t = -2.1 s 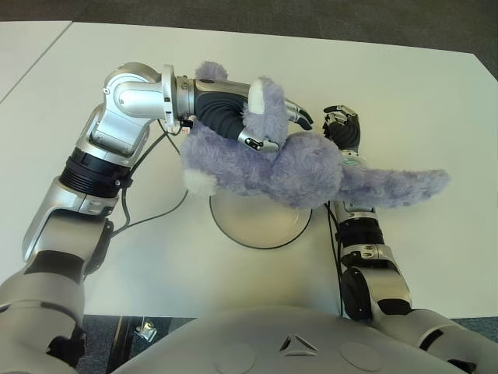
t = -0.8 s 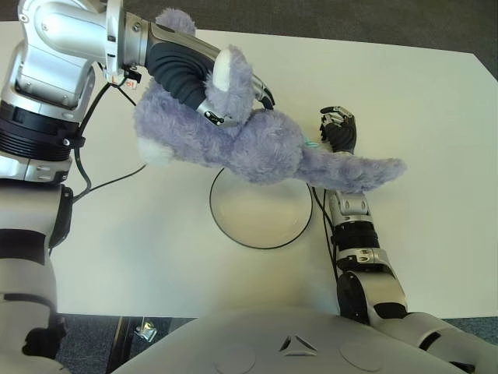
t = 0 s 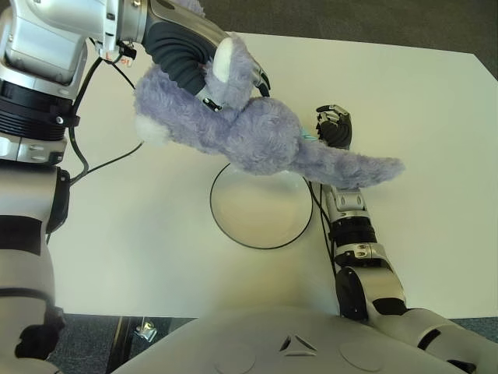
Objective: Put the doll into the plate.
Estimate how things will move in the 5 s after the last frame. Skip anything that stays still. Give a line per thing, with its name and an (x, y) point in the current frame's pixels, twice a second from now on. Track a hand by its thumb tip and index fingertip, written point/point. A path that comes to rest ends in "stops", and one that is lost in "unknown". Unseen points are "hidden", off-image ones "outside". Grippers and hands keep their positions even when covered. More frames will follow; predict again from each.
purple plush rabbit doll: (240, 120) (242, 115) (249, 109) (260, 107) (268, 107) (273, 105) (271, 104) (265, 119) (259, 131) (260, 136) (264, 134)
left robot hand: (231, 113)/(270, 90) (235, 108)/(274, 83) (245, 103)/(282, 74) (257, 99)/(289, 71) (266, 95)/(295, 69) (270, 91)/(300, 65) (269, 89)/(301, 65) (262, 108)/(299, 87) (255, 123)/(296, 103) (249, 129)/(292, 109) (251, 125)/(294, 104)
right robot hand: (321, 117)/(317, 110) (320, 116)/(316, 109) (321, 114)/(317, 107) (324, 111)/(320, 104) (327, 108)/(323, 102) stops

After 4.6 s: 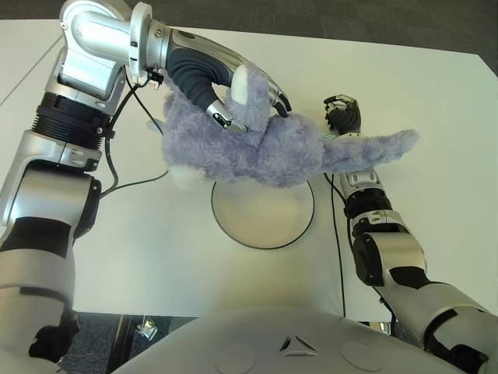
purple plush rabbit doll: (260, 137) (265, 134) (272, 131) (276, 129) (274, 126) (273, 126) (270, 157) (266, 170) stops
left robot hand: (248, 130)/(291, 110) (251, 123)/(294, 102) (258, 118)/(304, 96) (264, 113)/(314, 90) (260, 105)/(311, 83) (256, 97)/(305, 79) (257, 93)/(300, 79) (254, 86)/(300, 71) (250, 74)/(299, 57) (238, 53)/(286, 40) (224, 27)/(270, 20)

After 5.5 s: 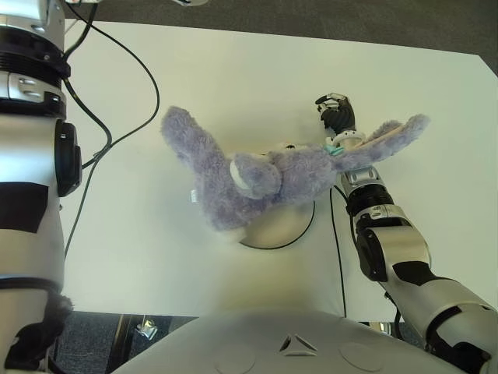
purple plush rabbit doll: (268, 175) (269, 177) (269, 177) (276, 182) (281, 187) stops
left robot hand: (209, 1)/(253, 0) (212, 0)/(255, 0) outside (170, 18)/(191, 23) (172, 31)/(187, 30) (172, 41)/(183, 35) (172, 54)/(182, 48) (174, 69)/(184, 63) (175, 73)/(184, 67) (177, 78)/(185, 72) (180, 83)/(189, 77)
right robot hand: (321, 108)/(316, 102) (321, 109)/(317, 103) (321, 107)/(317, 100) (336, 103)/(331, 96) (348, 103)/(343, 96) (352, 105)/(348, 98) (355, 107)/(350, 99) (357, 110)/(352, 102) (357, 111)/(352, 104) (356, 112)/(351, 105) (352, 114)/(348, 107)

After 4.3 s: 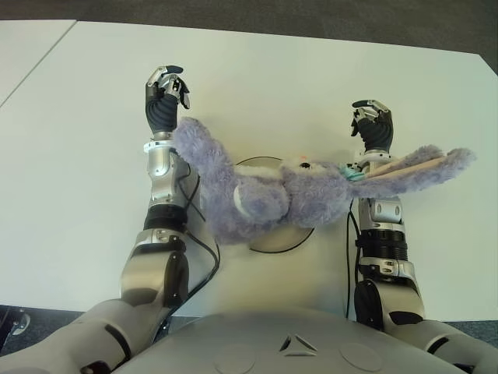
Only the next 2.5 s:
left robot hand: (175, 76)/(183, 70) (179, 81)/(187, 75) (182, 86)/(191, 79) (184, 88)/(193, 82) stops
right robot hand: (357, 111)/(352, 104) (354, 114)/(349, 107) (350, 116)/(345, 109) (345, 119)/(340, 112) (341, 119)/(336, 112) (340, 117)/(335, 110)

